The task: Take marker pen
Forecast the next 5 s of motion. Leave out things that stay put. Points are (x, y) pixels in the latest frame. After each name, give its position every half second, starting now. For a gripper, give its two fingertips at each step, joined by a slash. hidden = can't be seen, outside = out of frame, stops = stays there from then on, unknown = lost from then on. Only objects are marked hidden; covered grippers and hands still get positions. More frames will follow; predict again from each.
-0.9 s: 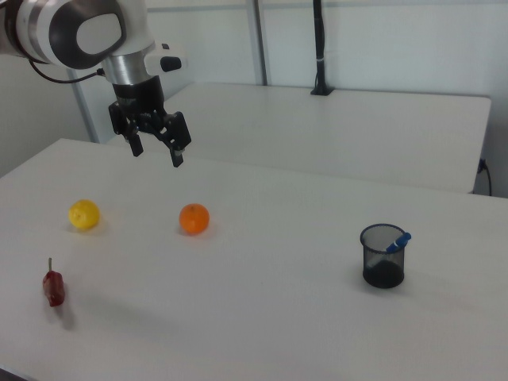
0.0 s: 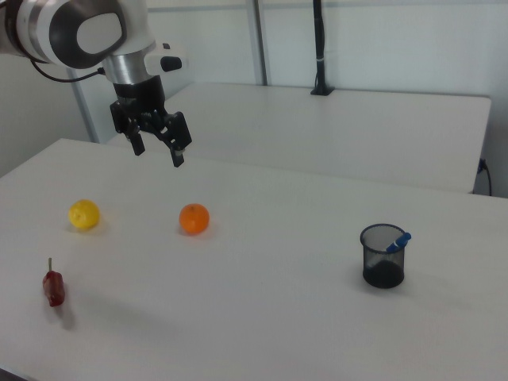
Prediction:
blue and white marker pen: (388, 252) (388, 252) (388, 252) (388, 252) (388, 252) (387, 254) (385, 257) (383, 258) (363, 216) (343, 173) (318, 136)
black mesh pen holder: (383, 256) (383, 256) (383, 256) (383, 256) (383, 256) (382, 258) (380, 262) (377, 266) stops
gripper: (179, 166)/(144, 155) (224, 155)/(193, 140) (312, 174)/(287, 151) (379, 205)/(360, 173) (404, 246)/(390, 210) (409, 266)/(399, 240) (414, 255)/(407, 237) (414, 247)/(411, 240) (419, 224)/(416, 216) (420, 159)/(416, 152) (350, 112)/(347, 104)

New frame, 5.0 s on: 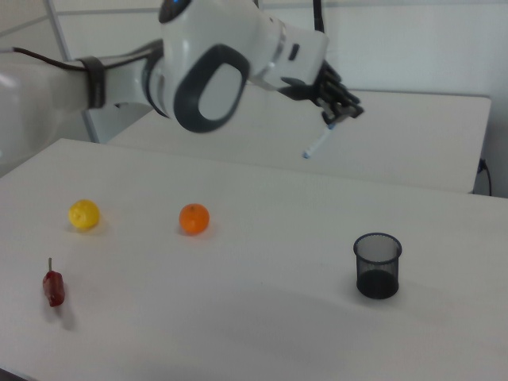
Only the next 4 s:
blue and white marker pen: (325, 134) (236, 154) (178, 188) (157, 240) (150, 261) (152, 265) (154, 268) stops
gripper: (357, 113)/(354, 106) (265, 122)/(262, 117) (199, 173)/(194, 169) (172, 232)/(166, 231) (173, 251)/(166, 250) (177, 249)/(170, 247) (187, 239)/(159, 232) (178, 186)/(144, 177) (144, 165)/(113, 151)

